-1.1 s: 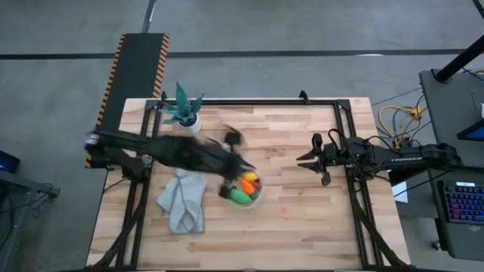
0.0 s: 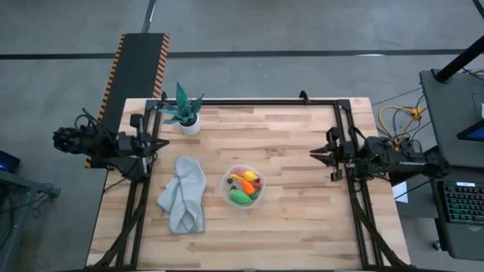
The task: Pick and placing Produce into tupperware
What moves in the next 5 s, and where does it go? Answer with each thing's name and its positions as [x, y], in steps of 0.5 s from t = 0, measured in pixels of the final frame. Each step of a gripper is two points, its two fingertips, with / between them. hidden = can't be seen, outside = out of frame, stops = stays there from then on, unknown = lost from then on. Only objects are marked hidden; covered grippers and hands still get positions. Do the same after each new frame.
robot's left gripper: [172, 143]/[172, 143] [179, 157]/[179, 157] [191, 164]/[191, 164] [188, 158]/[188, 158] [190, 162]/[190, 162] stops
robot's right gripper: [309, 154]/[309, 153] [304, 161]/[304, 161] stops

